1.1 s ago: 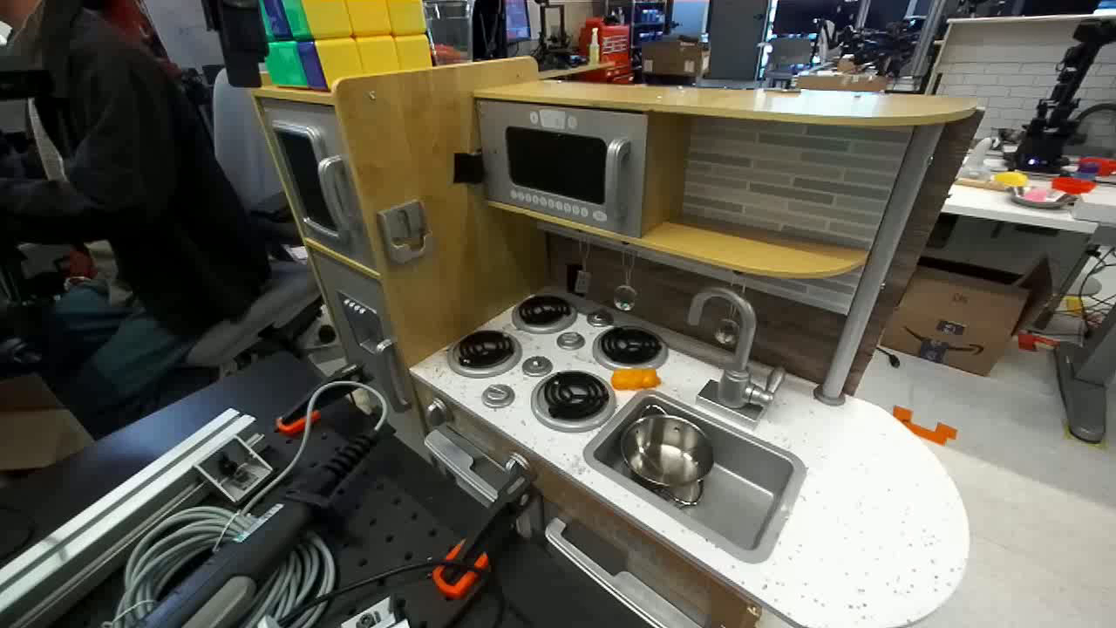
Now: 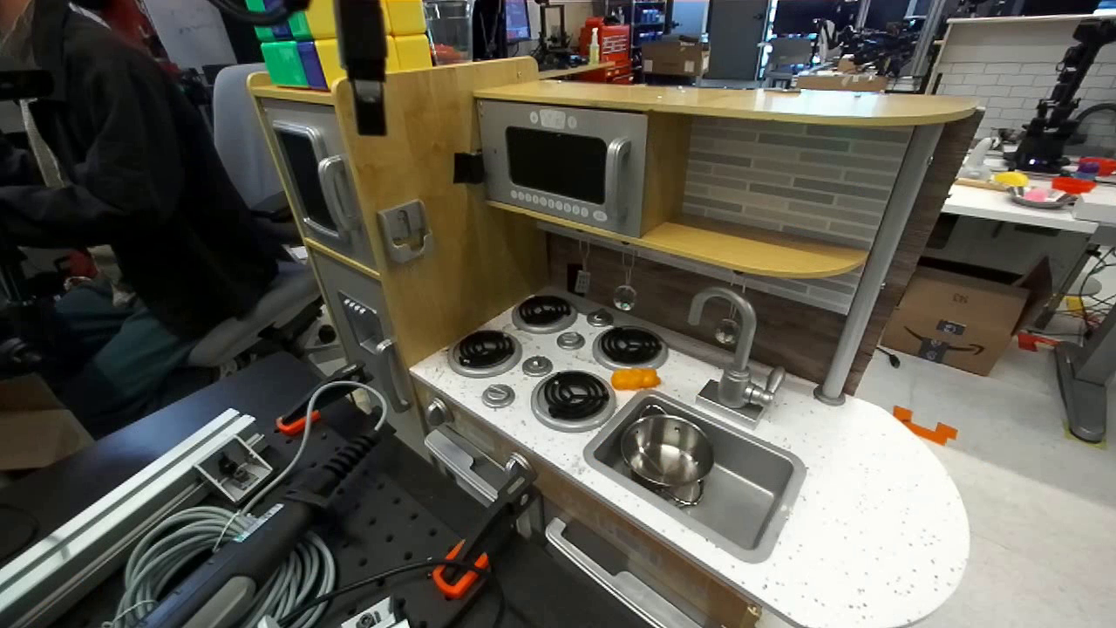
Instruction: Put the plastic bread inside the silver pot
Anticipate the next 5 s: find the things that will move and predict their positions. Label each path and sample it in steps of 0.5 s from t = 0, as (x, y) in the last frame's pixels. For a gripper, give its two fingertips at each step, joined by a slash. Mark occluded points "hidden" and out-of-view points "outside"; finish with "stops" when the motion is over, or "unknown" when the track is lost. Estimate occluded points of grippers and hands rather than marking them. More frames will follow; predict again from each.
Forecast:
gripper: (378, 135)/(377, 133) (524, 226)/(526, 198) (554, 241)/(561, 211) (598, 293)/(595, 260) (618, 355)/(613, 317) (626, 364)/(624, 327) (638, 382)/(638, 347) (629, 398)/(633, 365) (629, 401)/(633, 368) (658, 403)/(653, 365) (650, 402)/(642, 363)

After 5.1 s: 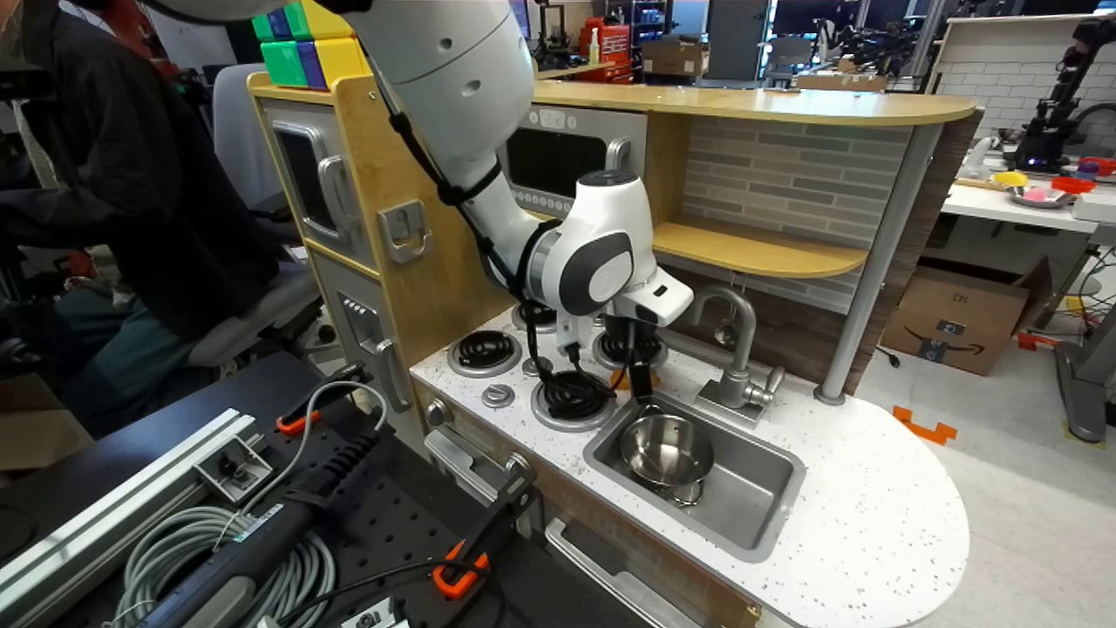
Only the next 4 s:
orange plastic bread: (635, 379) (638, 381) (642, 383) (651, 395) (664, 414) (669, 442) (665, 456) (659, 467) (659, 467)
gripper: (646, 401)/(638, 362) (630, 395)/(623, 365) (630, 395)/(628, 378) (637, 400)/(636, 382) (649, 422)/(651, 405) (650, 450)/(655, 433) (643, 456)/(651, 440) (626, 450)/(641, 420) (614, 370)/(629, 339)

